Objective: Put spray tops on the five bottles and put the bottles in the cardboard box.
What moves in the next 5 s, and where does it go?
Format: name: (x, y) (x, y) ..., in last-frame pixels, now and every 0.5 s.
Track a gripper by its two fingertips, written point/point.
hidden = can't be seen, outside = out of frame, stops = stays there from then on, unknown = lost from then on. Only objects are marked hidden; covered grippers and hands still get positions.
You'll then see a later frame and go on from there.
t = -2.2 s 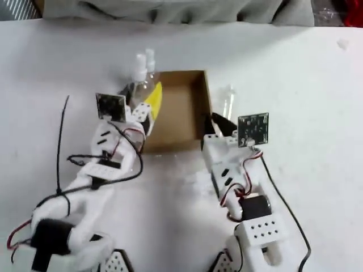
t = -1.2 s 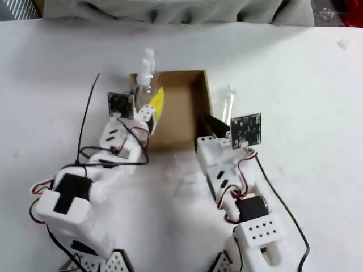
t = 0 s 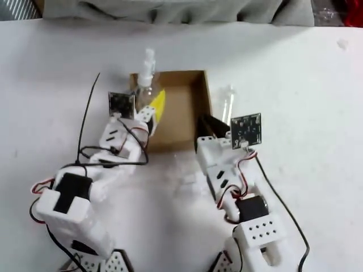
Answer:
clear bottle with white spray top: (145, 99) (151, 103) (150, 104) stops
left gripper: (136, 90)/(164, 90) (140, 94)/(178, 101) (140, 94)/(178, 101) (139, 94)/(178, 101) (135, 95)/(175, 104) (125, 107)/(168, 116) (117, 131)/(163, 141) (114, 155)/(154, 163) (105, 157)/(122, 156) (96, 154)/(103, 154) (93, 154)/(99, 153)
right gripper: (200, 116)/(205, 114) (200, 116)/(205, 114) (200, 116)/(205, 114) (200, 116)/(205, 114) (200, 116)/(205, 114) (200, 116)/(205, 114) (205, 119)/(211, 118) (222, 138)/(228, 137) (196, 162)/(203, 159) (183, 165)/(189, 161) (177, 161)/(184, 157)

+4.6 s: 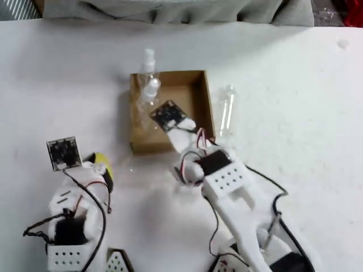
clear plastic bottle: (152, 170) (151, 169) (141, 173) (137, 175) (136, 175) (134, 176) (133, 176) (132, 176) (127, 176) (117, 182) (114, 190)
left gripper: (94, 153)/(99, 153) (92, 154)/(99, 154) (88, 154)/(96, 153) (82, 153)/(91, 151) (82, 156)/(91, 155) (84, 162)/(93, 161) (57, 154)/(66, 152) (46, 161)/(55, 160) (43, 169)/(51, 168) (43, 169)/(51, 169) (51, 176)/(69, 171)
right gripper: (180, 165)/(186, 162) (176, 160)/(183, 156) (164, 167)/(170, 162) (175, 168)/(181, 163) (168, 171)/(174, 166) (156, 187)/(161, 182) (147, 194)/(152, 188) (152, 174)/(160, 168) (154, 163)/(164, 157) (146, 181)/(154, 175) (141, 199)/(147, 191)

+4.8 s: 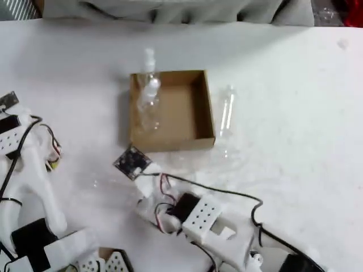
clear plastic bottle: (115, 190) (114, 190) (114, 190) (115, 189) (114, 187) (108, 184) (102, 182) (102, 180) (102, 179) (101, 179) (94, 174)
left gripper: (43, 169)/(52, 169) (63, 186)/(94, 175) (78, 197)/(122, 179) (87, 198)/(130, 179) (91, 193)/(132, 177) (89, 184)/(129, 172) (87, 174)/(125, 167) (85, 170)/(123, 165) (89, 166)/(124, 163) (93, 164)/(121, 165) (86, 161)/(112, 161)
right gripper: (139, 201)/(145, 193) (144, 195)/(151, 188) (147, 191)/(154, 184) (148, 191)/(155, 184) (149, 191)/(156, 184) (150, 189)/(157, 183) (152, 188)/(159, 181) (153, 188)/(159, 181) (153, 188)/(159, 181) (158, 185)/(165, 178) (176, 193)/(180, 179)

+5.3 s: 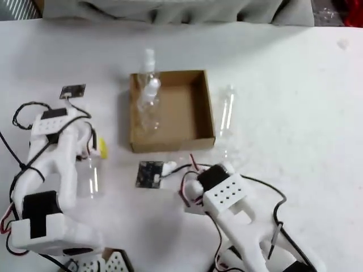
clear plastic bottle: (90, 169) (90, 169) (90, 169) (89, 168) (90, 163) (103, 156) (116, 154) stops
white spray top: hidden hidden hidden hidden hidden hidden (246, 157) (245, 161) (240, 162) (237, 163) (237, 163)
left gripper: (79, 160)/(105, 158) (79, 160)/(105, 158) (79, 159)/(105, 158) (79, 158)/(105, 157) (71, 148)/(95, 146) (64, 137)/(86, 134) (68, 142)/(101, 132) (84, 148)/(119, 132) (97, 152)/(125, 135) (101, 153)/(127, 136) (102, 152)/(127, 135)
right gripper: (188, 199)/(190, 181) (189, 199)/(190, 182) (188, 198)/(189, 182) (190, 192)/(195, 182) (208, 175)/(218, 168) (231, 156)/(245, 152) (237, 155)/(253, 153) (238, 159)/(252, 156) (234, 160)/(247, 157) (231, 161)/(244, 158) (230, 162)/(244, 158)

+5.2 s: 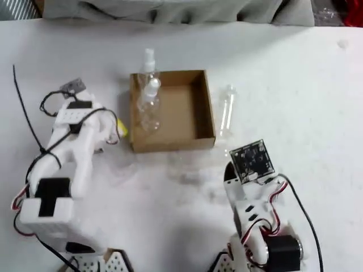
clear plastic bottle: (116, 154) (114, 154) (106, 149) (104, 142) (107, 137) (111, 140) (114, 142) stops
white spray top: (237, 163) (234, 163) (235, 152) (239, 120) (223, 88) (149, 58) (110, 46) (102, 47) (102, 41) (104, 55) (117, 88)
left gripper: (102, 152)/(127, 135) (103, 152)/(127, 139) (96, 143)/(120, 134) (95, 134)/(125, 128) (103, 124)/(130, 122) (106, 125)/(132, 128) (108, 123)/(135, 129) stops
right gripper: (230, 162)/(244, 158) (227, 162)/(241, 159) (226, 150)/(243, 146) (227, 116)/(249, 115) (205, 84)/(234, 83) (130, 59)/(159, 51) (91, 48)/(118, 37) (84, 49)/(109, 37) (85, 42)/(109, 30) (89, 57)/(111, 46) (104, 90)/(124, 79)

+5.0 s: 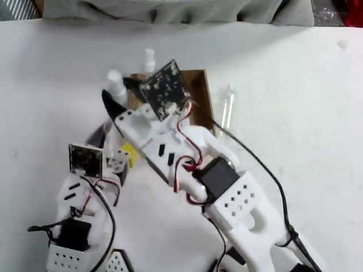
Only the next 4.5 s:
clear plastic bottle: (115, 144) (116, 144) (116, 142) (116, 142) (116, 142) (111, 141) (103, 129) (104, 129) (103, 134) (106, 138)
white spray top: (117, 88) (124, 97) (118, 108) (118, 108) (116, 107) (105, 103) (97, 88) (98, 88) (97, 93) (99, 100)
left gripper: (109, 121)/(137, 128) (109, 121)/(137, 128) (110, 122)/(137, 128) (110, 122)/(137, 128) (109, 123)/(138, 126) (102, 123)/(133, 121) (96, 115)/(125, 110) (96, 115)/(125, 110) (96, 120)/(125, 116) (99, 124)/(128, 119)
right gripper: (104, 90)/(124, 79) (107, 94)/(128, 78) (119, 83)/(133, 73) (122, 87)/(130, 82) (144, 87)/(150, 84) (159, 113)/(165, 110) (141, 153)/(146, 150) (114, 173)/(120, 159) (114, 173)/(121, 156) (115, 173)/(124, 156)

